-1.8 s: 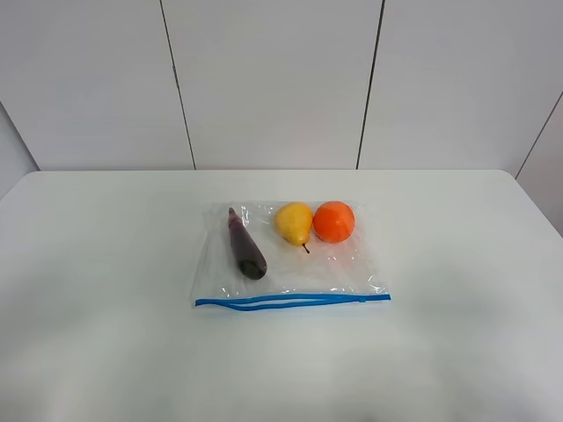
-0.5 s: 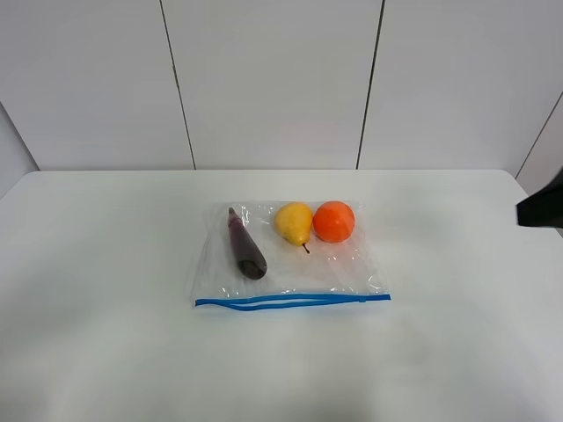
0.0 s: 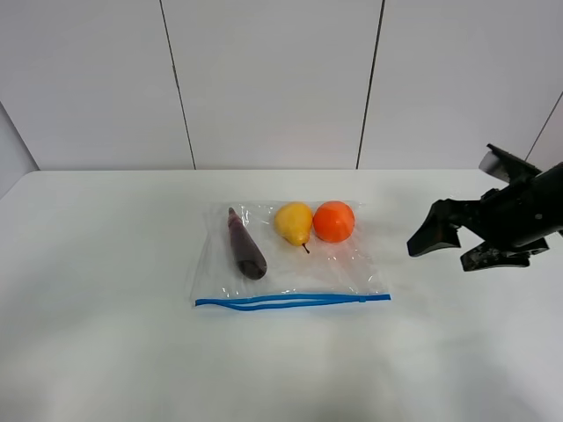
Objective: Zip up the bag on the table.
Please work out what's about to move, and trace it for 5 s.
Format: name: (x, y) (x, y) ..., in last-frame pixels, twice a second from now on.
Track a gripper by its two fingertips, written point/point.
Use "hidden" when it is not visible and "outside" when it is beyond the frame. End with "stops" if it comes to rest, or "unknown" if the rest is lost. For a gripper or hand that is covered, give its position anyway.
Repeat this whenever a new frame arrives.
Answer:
clear zip bag with blue zipper: (289, 255) (289, 255) (289, 255) (289, 255) (289, 255) (288, 255) (288, 255) (287, 255) (285, 249) (282, 236) (286, 222)
purple eggplant: (246, 248) (246, 248) (246, 248) (246, 248) (246, 248) (246, 248) (246, 247) (246, 246) (246, 241) (245, 232) (249, 222)
right gripper: (409, 250)/(463, 265) (400, 254)/(442, 274) (386, 265)/(417, 290) (365, 276)/(392, 298) (351, 279)/(379, 298) (351, 286)/(375, 306) (357, 291)/(372, 305) (363, 297)/(370, 304) (364, 283)/(366, 287) (359, 249)/(362, 254) (360, 225)/(363, 230)

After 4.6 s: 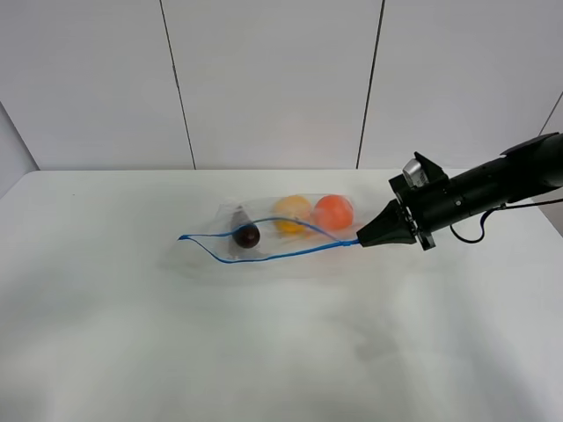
clear zip bag with blue zipper: (281, 231) (288, 219) (294, 206) stops
purple eggplant: (245, 229) (250, 219) (256, 209) hidden hidden hidden hidden hidden (259, 207) stops
yellow pear: (292, 215) (299, 216) (306, 217) (308, 218) hidden hidden hidden hidden (308, 217) stops
orange: (333, 214) (340, 219) (348, 224) stops
left gripper: outside outside (165, 144)/(126, 117) (255, 176)/(216, 135) (321, 202)/(287, 151) (343, 213)/(319, 162) (362, 223)/(347, 171) (362, 219)/(351, 176) (361, 215)/(354, 181) (359, 208)/(356, 190) (357, 203)/(356, 199)
right gripper: (358, 239)/(361, 244) (361, 220)/(364, 224) (364, 201)/(367, 205) stops

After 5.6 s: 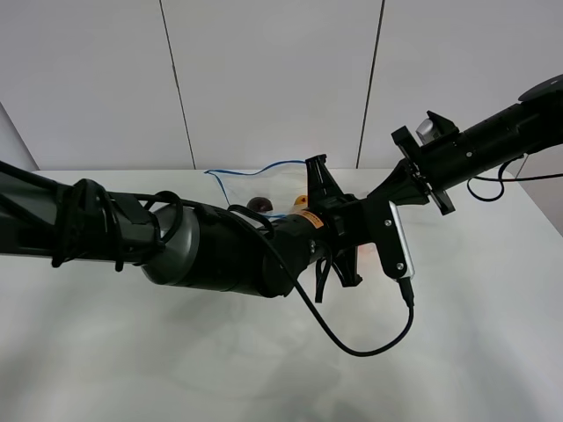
clear zip bag with blue zipper: (296, 206) (299, 201) (311, 193) (348, 177) (377, 159) (402, 140) (399, 121) (388, 120) (384, 118) (383, 121) (390, 116)
purple eggplant: (259, 208) (260, 205) (278, 199) (315, 189) (325, 190) (342, 192) (337, 171) (320, 170) (316, 167) (315, 172) (328, 173)
yellow pear: (308, 217) (310, 215) hidden (351, 202) (369, 196) (389, 193) (379, 173) (362, 175) (358, 173) (358, 179) (374, 173)
orange: (349, 228) (353, 225) (369, 216) (400, 195) (426, 171) (450, 149) (444, 131) (430, 136) (426, 135) (426, 139) (442, 125)
left gripper: (355, 203)/(355, 201) (354, 195)/(353, 193) (358, 174)/(357, 172) (356, 147)/(355, 145) (342, 129)/(341, 127) (323, 118)/(322, 116) (300, 117)/(299, 115) (275, 121)/(274, 119) (266, 122)/(265, 120) (264, 128)/(261, 121) (249, 154)/(237, 123)
right gripper: (368, 200)/(370, 204) (364, 186)/(367, 190) (374, 160)/(376, 164) (379, 125)/(382, 130) (388, 79)/(390, 85) (396, 34)/(399, 40) (400, 15)/(403, 21) (399, 10)/(402, 16) (398, 12)/(401, 18) (401, 11)/(403, 17) (402, 2)/(405, 5)

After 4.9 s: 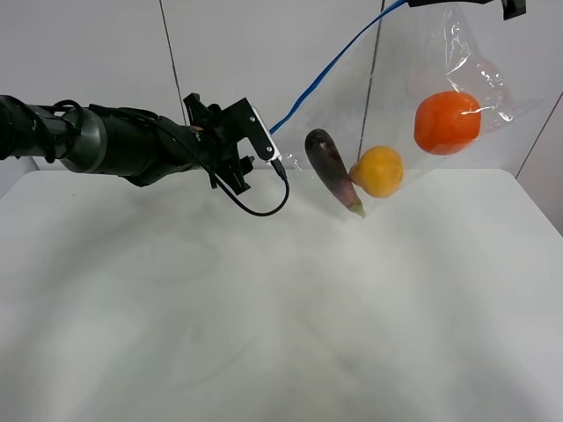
clear zip bag with blue zipper: (394, 114) (368, 125) (337, 143) (307, 160) (283, 176) (283, 187) (283, 204) (284, 206) (287, 207) (299, 215) (298, 216)
purple eggplant: (333, 171) (304, 181) (278, 193) (251, 206) (230, 215) (226, 218) (220, 226) (222, 226) (224, 225) (239, 218) (239, 218)
yellow pear: (378, 171) (349, 183) (321, 196) (294, 209) (272, 220) (265, 228) (255, 241) (257, 242) (258, 244) (267, 236) (266, 233)
orange: (447, 122) (415, 137) (377, 158) (339, 179) (310, 197) (304, 210) (296, 229) (297, 230) (298, 234) (314, 234) (313, 231)
left gripper: (257, 155)/(246, 125) (209, 150)/(188, 114) (203, 114)/(181, 99) (197, 79)/(174, 85) (186, 113)/(158, 127) (133, 193)/(90, 205) (78, 220)/(31, 225) (23, 259)/(0, 262) outside outside outside
right gripper: (406, 0)/(408, 3) (383, 13)/(386, 19) (359, 38)/(362, 44) (334, 63)/(337, 68) (319, 87)/(322, 92) (327, 110)/(330, 115) (328, 133)/(331, 137) (333, 137)/(336, 142) (335, 140)/(345, 146) (349, 141)/(393, 146) (425, 140)/(478, 142)

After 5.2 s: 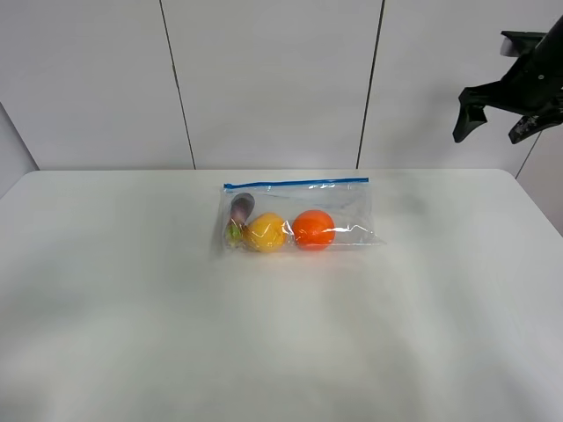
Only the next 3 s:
right gripper: (456, 139)/(512, 141) (476, 142)/(538, 147) (493, 162)/(561, 168) (515, 218)/(561, 229) outside outside outside

